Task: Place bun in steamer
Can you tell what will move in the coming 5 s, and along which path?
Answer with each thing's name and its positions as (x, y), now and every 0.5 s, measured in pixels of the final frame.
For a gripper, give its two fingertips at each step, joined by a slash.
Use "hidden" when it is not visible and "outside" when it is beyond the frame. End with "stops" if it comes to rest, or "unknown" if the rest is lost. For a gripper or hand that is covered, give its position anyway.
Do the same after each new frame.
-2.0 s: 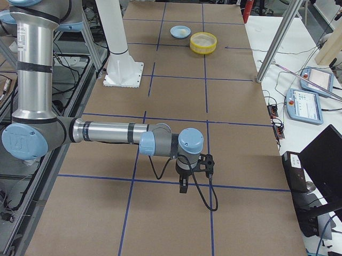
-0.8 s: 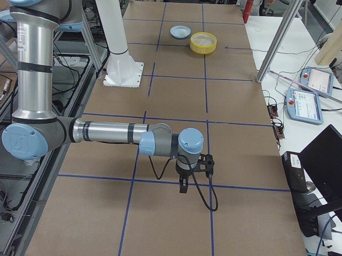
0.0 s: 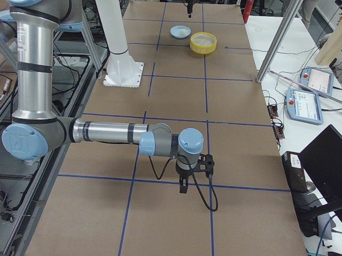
white bun: (183, 32) (183, 32) (183, 32) (183, 32) (183, 32) (183, 32) (183, 32) (183, 31) (183, 24) (189, 18) (199, 16)
right gripper: (190, 18)/(190, 15) (187, 23)/(187, 20) (185, 28)/(185, 25) (183, 32)/(183, 29) (182, 34)/(182, 30) (182, 34)/(182, 31) (182, 34)/(182, 31) (182, 32)/(182, 29) (182, 25)/(182, 23) (188, 19)/(188, 17) (199, 17)/(199, 15)

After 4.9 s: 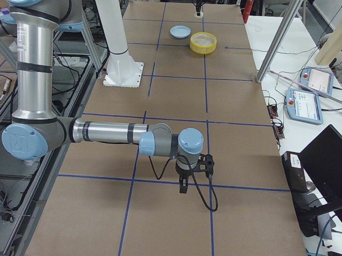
white bun: (199, 14) (202, 26) (204, 36) (203, 39) (201, 42) stops
right gripper: (198, 15)/(198, 13) (201, 27)/(201, 25) (203, 36)/(203, 34) (202, 40)/(202, 37) (201, 43)/(201, 40) (202, 37)/(202, 34) (204, 20)/(203, 17) outside outside outside outside

